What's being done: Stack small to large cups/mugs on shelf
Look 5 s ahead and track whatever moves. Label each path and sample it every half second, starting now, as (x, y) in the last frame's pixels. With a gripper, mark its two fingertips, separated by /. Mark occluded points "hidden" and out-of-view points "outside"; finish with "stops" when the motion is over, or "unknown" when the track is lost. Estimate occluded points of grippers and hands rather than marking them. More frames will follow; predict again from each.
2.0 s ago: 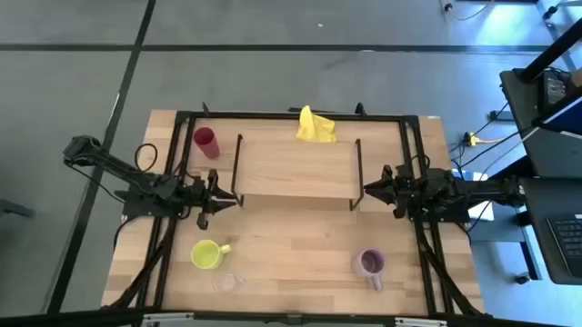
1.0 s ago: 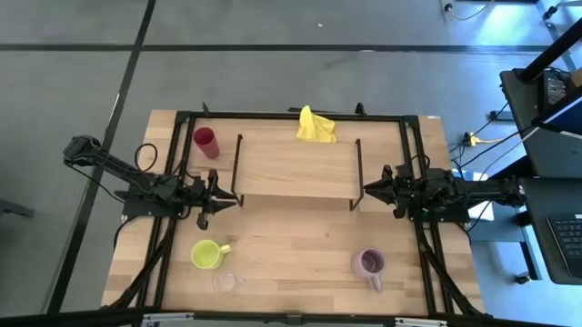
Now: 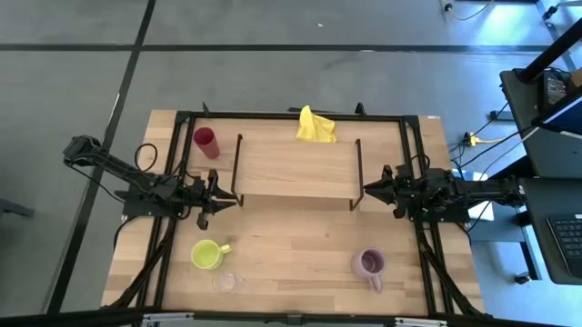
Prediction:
robot's left gripper: (238, 199)/(237, 203) (234, 196)/(232, 199) (204, 144)/(201, 145) (189, 131)/(187, 136) (185, 134)/(188, 138) (205, 133)/(208, 136) (196, 127)/(199, 130) (191, 136)/(195, 141) (199, 128)/(204, 134) (200, 130)/(204, 135) (200, 134)/(200, 134)

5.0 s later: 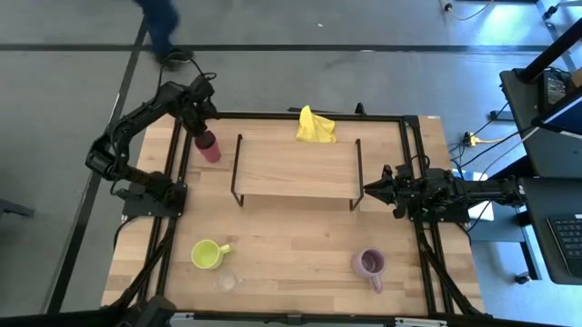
red plastic cup: (207, 146) (206, 142) (209, 144) (209, 146) (208, 148) (210, 149) (228, 151) (256, 156) (266, 160) (260, 161) (254, 162)
robot's left gripper: (200, 134)/(200, 134) (200, 131)/(200, 131) (203, 132)/(204, 133) (201, 131)/(204, 135) (203, 139)/(203, 140) (199, 136)/(199, 136) (219, 127)/(219, 127) (250, 154)/(250, 154) (255, 145)/(255, 145) (245, 152)/(245, 152) (246, 149)/(246, 149)
robot's right gripper: (365, 191)/(364, 187) (365, 191)/(364, 187) (365, 191)/(364, 187) (365, 191)/(364, 187) (365, 191)/(364, 187) (365, 191)/(364, 187) (365, 191)/(364, 187) (365, 191)/(364, 187) (365, 191)/(364, 187) (365, 191)/(364, 187) (407, 156)/(404, 152)

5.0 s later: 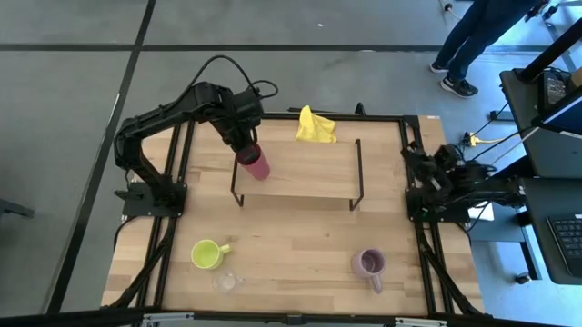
robot's left gripper: (246, 149)/(246, 149) (245, 145)/(245, 145) (246, 147)/(246, 147) (246, 147)/(246, 148) (246, 147)/(246, 148) (245, 146)/(246, 148) (245, 147)/(248, 151) (238, 133)/(241, 137) (209, 162)/(212, 166) (222, 224)/(223, 229) (229, 229)/(230, 234)
robot's right gripper: (407, 156)/(404, 152) (342, 156)/(343, 151) (298, 151)/(300, 147) (274, 158)/(275, 156) (269, 164)/(271, 162) (266, 169)/(267, 167) (266, 167)/(267, 165) (267, 166)/(268, 164) (294, 149)/(295, 146) (353, 189)/(354, 186) (386, 246)/(387, 243)

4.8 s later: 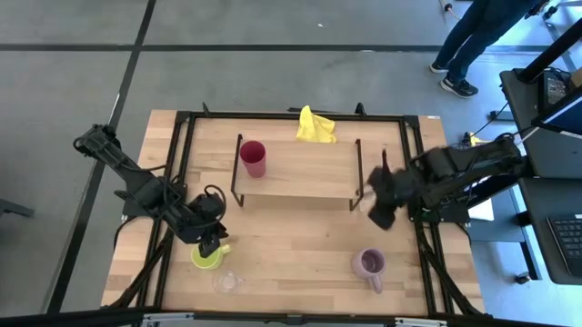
lavender mug: (369, 266) (369, 266) (369, 266) (370, 266) (371, 266) (368, 261) (346, 239) (325, 217) (307, 198) (300, 188) (292, 179)
robot's left gripper: (227, 231)/(229, 236) (229, 228)/(231, 233) (229, 228)/(231, 232) (230, 227)/(232, 231) (230, 225)/(232, 230) (230, 225)/(231, 230) (230, 225)/(232, 229) (230, 225)/(232, 229) (224, 219)/(226, 223) (224, 214)/(227, 218) (224, 212)/(226, 216)
robot's right gripper: (376, 212)/(378, 209) (377, 263)/(378, 261) (352, 260)/(353, 258) (383, 247)/(388, 241) (375, 255)/(381, 248) (383, 254)/(386, 250) (376, 253)/(377, 252) (361, 226)/(362, 224) (317, 181)/(318, 180) (304, 161)/(306, 160) (297, 162)/(300, 159)

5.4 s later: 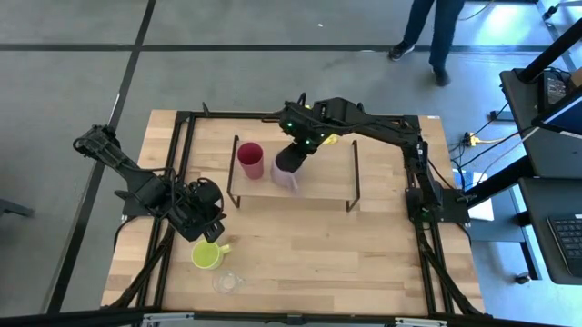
robot's left gripper: (224, 212)/(226, 216) (224, 212)/(227, 217) (224, 212)/(227, 217) (225, 211)/(228, 215) (226, 212)/(229, 217) (226, 213)/(229, 217) (217, 223)/(219, 228) (198, 233)/(201, 241) (194, 243)/(198, 251) (200, 244)/(203, 250) (208, 237)/(208, 237)
robot's right gripper: (293, 157)/(296, 154) (288, 159)/(293, 154) (301, 150)/(305, 146) (304, 170)/(304, 170) (294, 182)/(294, 182) (291, 182)/(291, 182) (302, 188)/(306, 180) (321, 190)/(330, 175) (334, 181)/(343, 166) (335, 181)/(345, 165) (339, 172)/(346, 161)

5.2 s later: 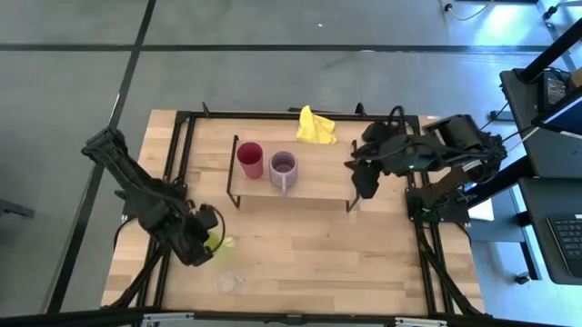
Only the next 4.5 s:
lime green mug: (211, 246) (261, 213) (311, 181) (317, 174) (316, 170) (318, 172) (323, 174) (324, 174) (321, 170) (316, 173)
robot's left gripper: (210, 236)/(210, 236) (267, 197)/(267, 197) (314, 165)/(314, 165) (325, 159)/(325, 159) (326, 157)/(326, 158) (329, 161)/(329, 161) (331, 160)/(331, 161) (331, 160)/(331, 160) (326, 156)/(325, 160) (321, 158)/(320, 161)
robot's right gripper: (345, 165)/(352, 156) (368, 152)/(375, 146) (375, 179)/(381, 175) (361, 186)/(367, 183) (349, 192)/(354, 189) (343, 185)/(348, 183) (344, 181)/(346, 181) (343, 181)/(343, 181) (342, 182)/(344, 181) (338, 183)/(341, 182)

